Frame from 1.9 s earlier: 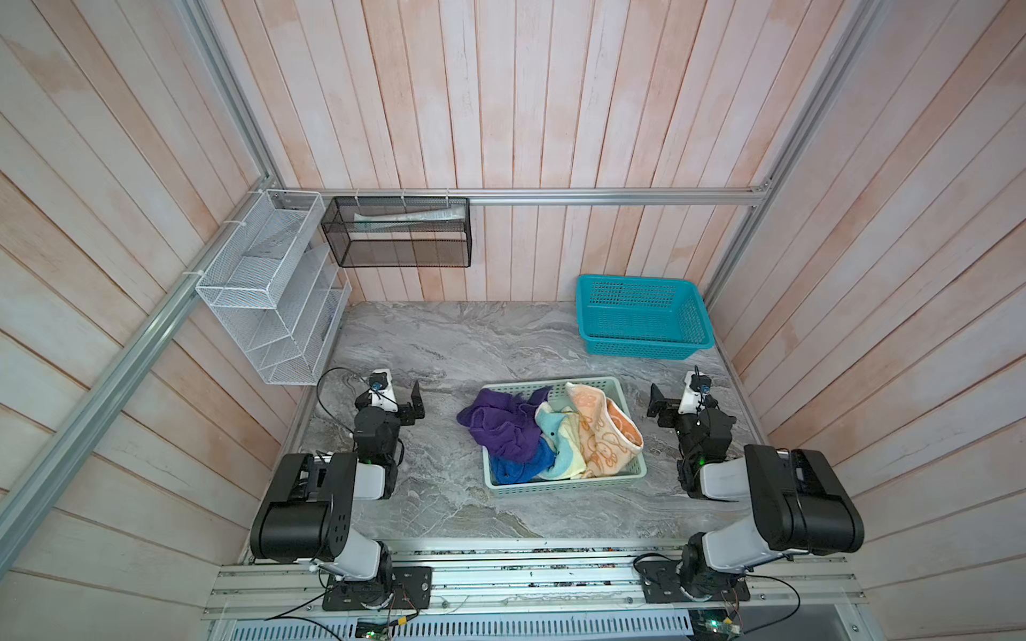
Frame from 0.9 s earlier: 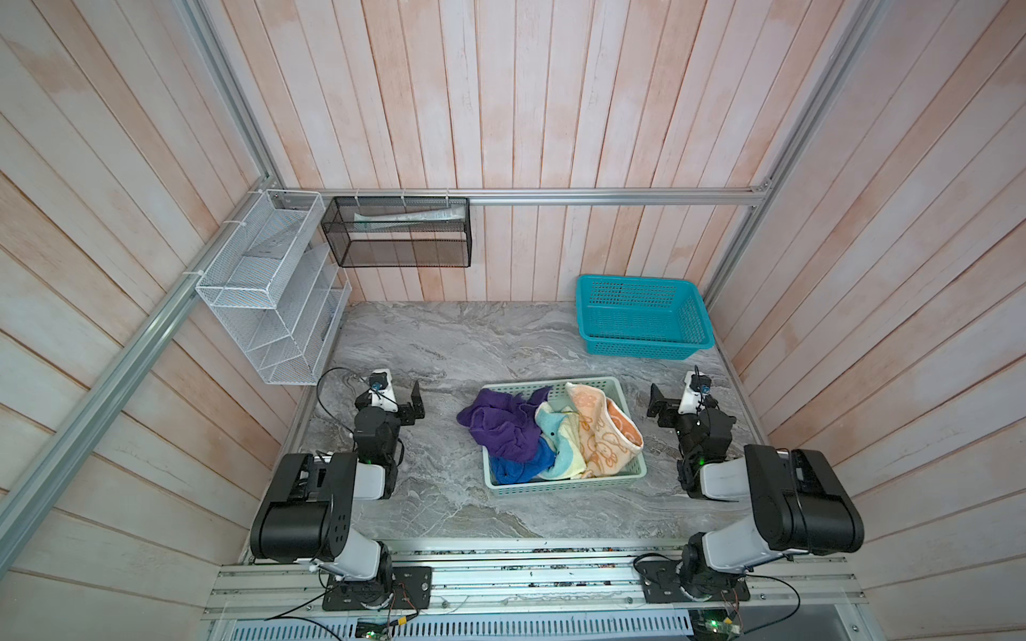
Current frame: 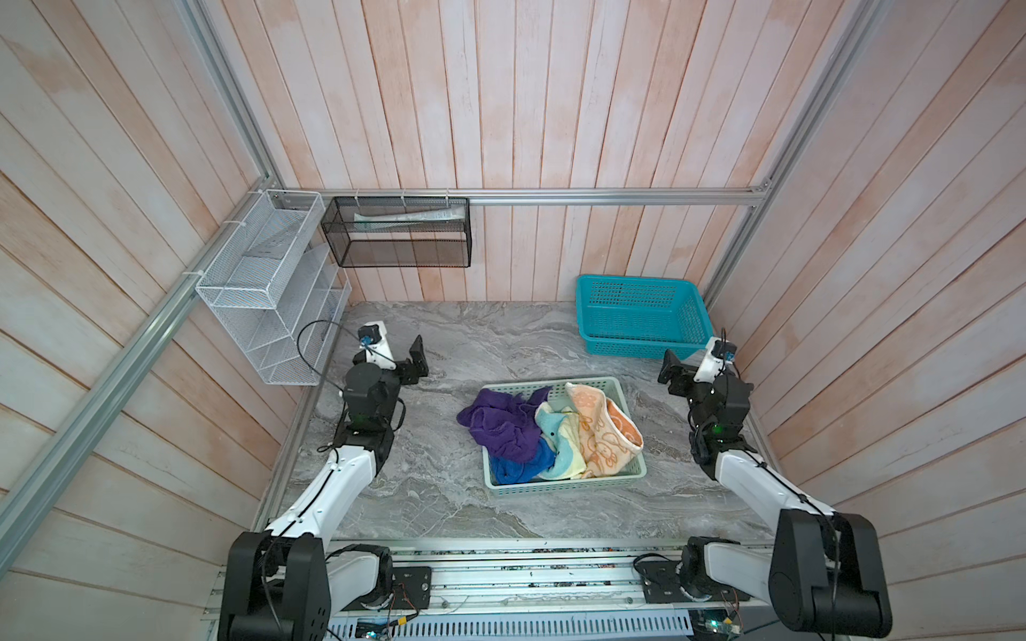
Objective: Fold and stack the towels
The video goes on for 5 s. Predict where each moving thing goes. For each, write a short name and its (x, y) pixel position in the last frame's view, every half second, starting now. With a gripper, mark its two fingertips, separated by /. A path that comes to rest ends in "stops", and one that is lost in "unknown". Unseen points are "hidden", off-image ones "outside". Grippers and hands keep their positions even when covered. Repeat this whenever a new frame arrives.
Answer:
pale green basket: (559, 434) (546, 431) (487, 407) (422, 370) (417, 365) stops
orange rabbit-print towel: (603, 431) (593, 430) (534, 403) (467, 357) (460, 352) (459, 352) (508, 336) (564, 384) (588, 442) (585, 439) (557, 444)
pale yellow towel: (559, 441) (544, 440) (487, 414) (424, 373) (418, 366) (417, 365) hidden hidden (419, 358) stops
purple towel: (503, 423) (497, 420) (442, 397) (374, 357) stops
blue towel: (519, 463) (501, 458) (443, 429) (389, 387) (386, 381) (386, 381) hidden hidden (385, 383) stops
left gripper: (378, 335)/(420, 333) (474, 394)/(491, 389) (487, 397)/(491, 389) (434, 342)/(436, 335) (467, 354)/(467, 346) (473, 352)/(472, 344) (526, 307)/(527, 300) (551, 339)/(553, 330) (524, 399)/(525, 387) (512, 398)/(512, 388) (515, 393)/(515, 385)
right gripper: (667, 349)/(709, 351) (631, 385)/(652, 374) (600, 408)/(603, 386) (579, 399)/(574, 376) (570, 394)/(563, 371) (567, 393)/(560, 370) (585, 378)/(577, 354) (601, 389)/(593, 368) (608, 422)/(606, 404) (606, 428)/(611, 409) (579, 414)/(577, 397)

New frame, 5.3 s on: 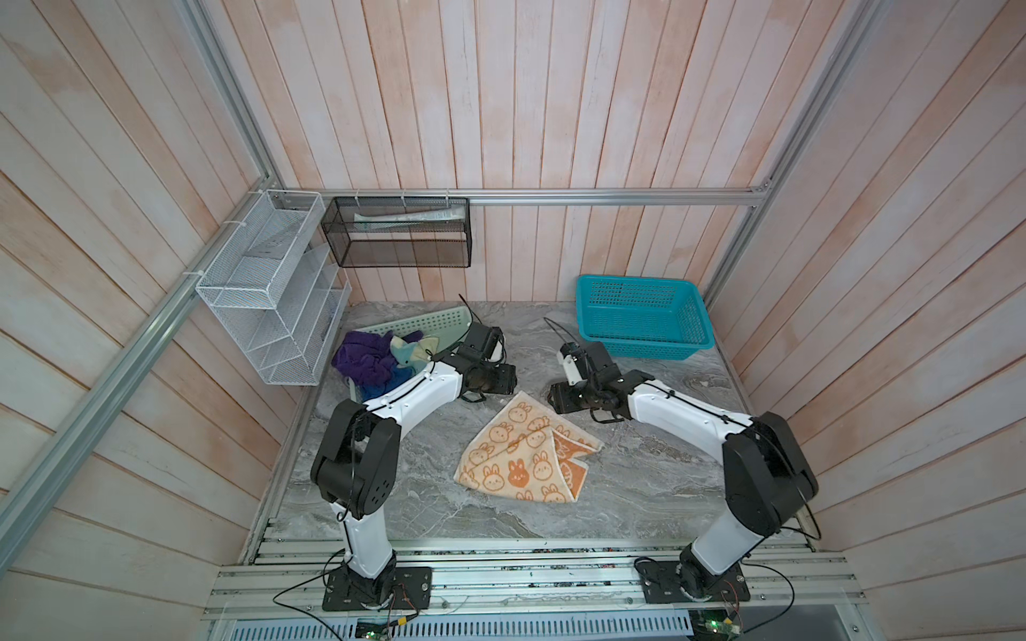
orange rabbit-print towel: (527, 454) (526, 454) (524, 455) (537, 439) (571, 338) (598, 315) (572, 369) (553, 415) (553, 430) (553, 441) (553, 445)
left gripper: (515, 393)/(516, 383) (530, 410)/(536, 398) (532, 411)/(537, 403) (528, 388)/(533, 381) (527, 281)/(529, 273) (535, 250)/(538, 242) (519, 287)/(521, 280) (509, 342)/(510, 336) (510, 380)/(513, 374) (513, 413)/(516, 407) (508, 431)/(512, 425)
right gripper: (555, 410)/(547, 394) (582, 432)/(582, 416) (576, 438)/(576, 423) (585, 413)/(584, 404) (631, 296)/(633, 287) (682, 230)/(680, 222) (635, 284)/(633, 277) (595, 348)/(593, 342) (590, 383)/(589, 377) (587, 417)/(585, 410) (593, 441)/(590, 434)

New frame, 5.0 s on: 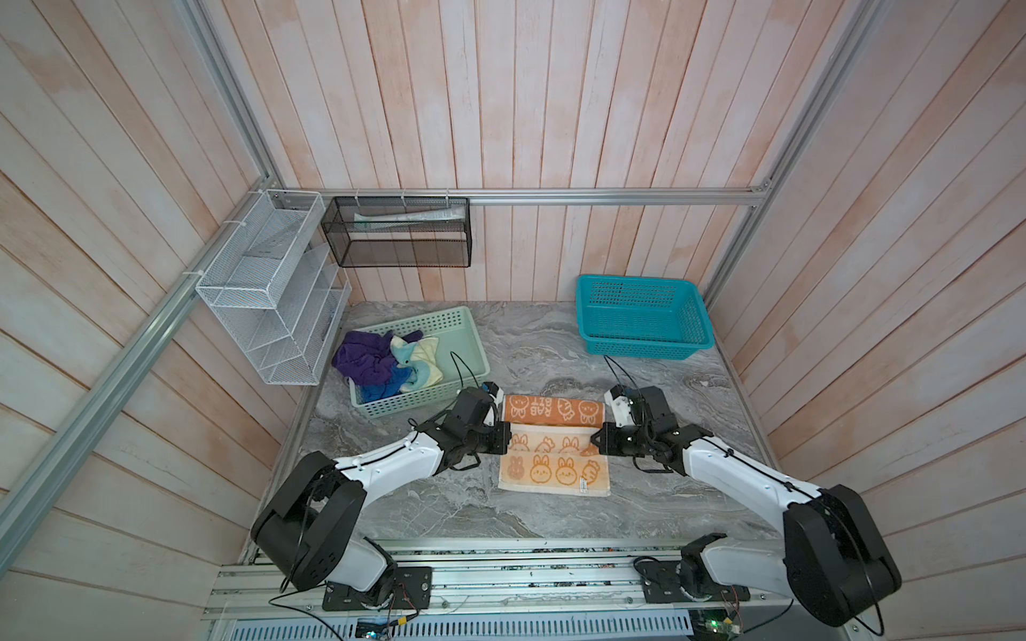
left gripper: (508, 433)/(511, 426) (503, 428)/(504, 421) (502, 434)/(505, 427) (503, 447)/(508, 439) (507, 460)/(511, 452) (513, 480)/(517, 472) (509, 483)/(514, 475) (510, 475)/(514, 468) (517, 496)/(522, 487) stops
right gripper: (593, 442)/(590, 436) (585, 438)/(582, 431) (588, 435)/(582, 424) (588, 441)/(581, 429) (580, 453)/(575, 444) (583, 467)/(577, 460) (590, 460)/(584, 453) (585, 451)/(581, 445) (594, 474)/(590, 466) (570, 453)/(565, 446) (564, 458)/(559, 452)

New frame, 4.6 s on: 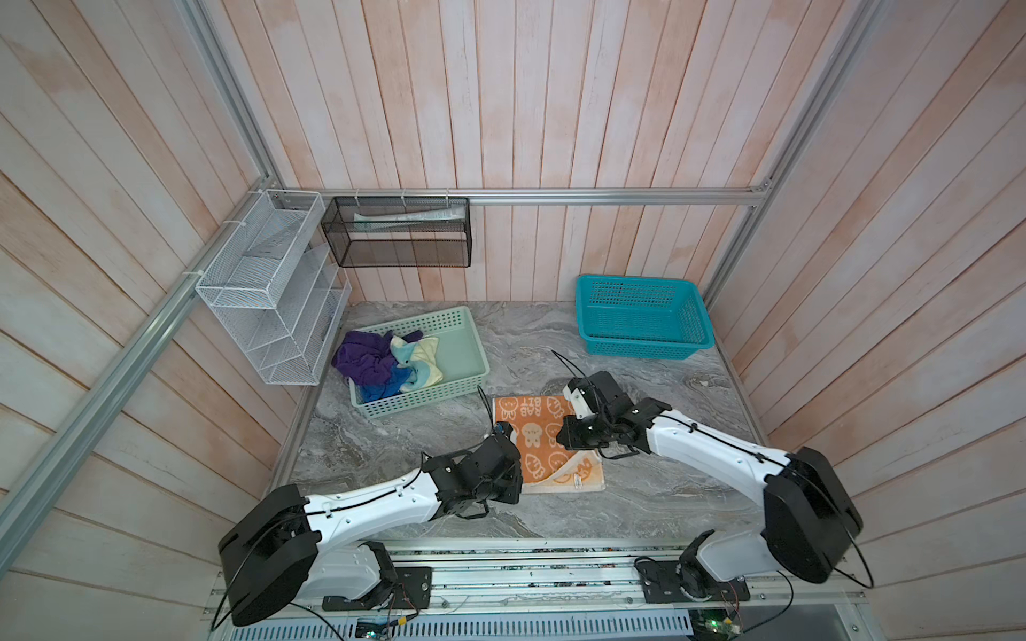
left gripper: (516, 494)/(521, 484) (511, 495)/(516, 486) (507, 495)/(511, 485) (508, 466)/(513, 456) (510, 437)/(514, 428) (512, 410)/(515, 401) (516, 406)/(520, 399) (517, 401)/(520, 395) (510, 409)/(513, 403) (516, 437)/(519, 431) (512, 431)/(517, 424)
right gripper: (561, 444)/(556, 437) (565, 464)/(560, 457) (570, 481)/(565, 474) (578, 460)/(573, 452) (586, 438)/(582, 430) (593, 418)/(590, 408) (596, 414)/(593, 405) (599, 406)/(596, 398) (598, 412)/(595, 406) (596, 443)/(591, 437) (592, 437)/(588, 431)

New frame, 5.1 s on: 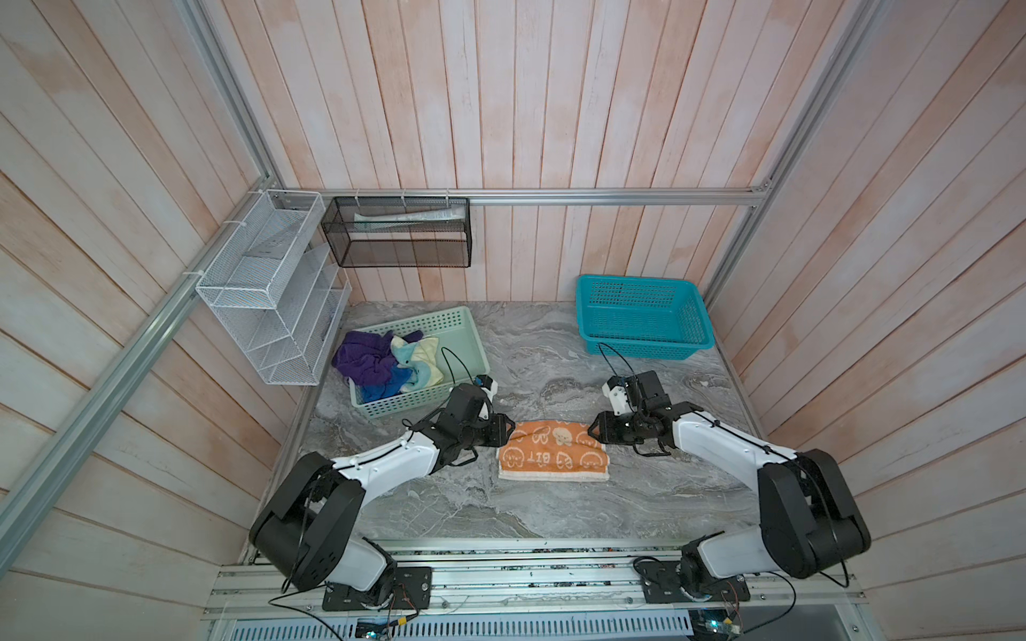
orange rabbit-print towel: (553, 450) (552, 453) (551, 454) (551, 454) (550, 455) (551, 460) (551, 460) (550, 462) (548, 461) (554, 417) (565, 328)
left gripper: (511, 429)/(516, 423) (504, 468)/(509, 458) (502, 473)/(507, 465) (499, 467)/(504, 461) (499, 472)/(504, 466) (501, 493)/(505, 485) (502, 492)/(507, 484) (539, 480)/(545, 472) (564, 471)/(570, 463) (551, 469)/(557, 461) (531, 463)/(536, 451)
right gripper: (592, 436)/(587, 429) (596, 460)/(591, 453) (595, 467)/(590, 461) (599, 467)/(596, 460) (601, 456)/(596, 450) (603, 462)/(599, 455) (596, 468)/(592, 460) (588, 461)/(583, 454) (582, 452)/(577, 445) (584, 405)/(580, 398) (588, 329)/(586, 321)

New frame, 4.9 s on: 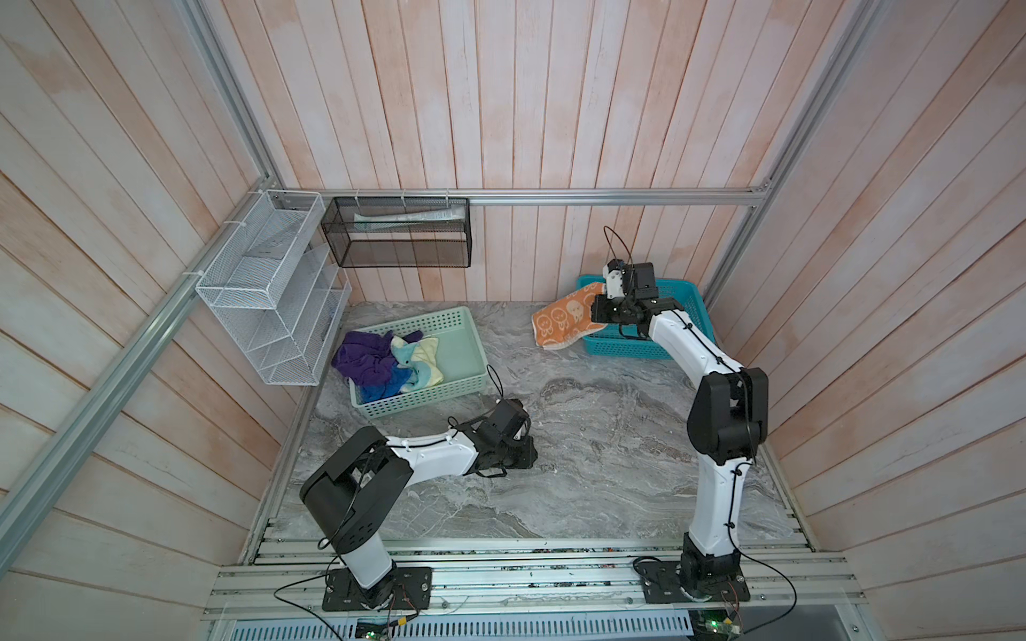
teal basket: (643, 316) (614, 349) (595, 374) (595, 380) (595, 380) (595, 380) (592, 368) (588, 353) (584, 337) (582, 329) (582, 329)
orange rabbit-print towel: (569, 316) (553, 362) (542, 381) (551, 369) (573, 388) (579, 389) (578, 378) (574, 363) (572, 346) (572, 337) (572, 337)
pale yellow towel: (415, 362) (415, 362) (415, 362) (415, 362) (415, 362) (415, 362) (417, 358) (419, 353) (444, 332) (509, 383) (539, 446)
left gripper: (532, 465)/(537, 454) (527, 458)/(532, 446) (518, 449)/(523, 435) (502, 443)/(508, 425) (492, 437)/(497, 419) (479, 408)/(481, 389) (462, 380)/(463, 364) (444, 353)/(445, 341) (450, 314)/(453, 305) (486, 330)/(496, 315) (482, 401)/(493, 386)
right gripper: (593, 314)/(592, 306) (575, 369)/(571, 362) (567, 386)/(563, 379) (584, 357)/(581, 351) (600, 378)/(596, 370) (606, 373)/(600, 358) (600, 382)/(595, 365) (591, 396)/(587, 377) (587, 393)/(582, 373) (603, 396)/(593, 370) (563, 445)/(549, 420)

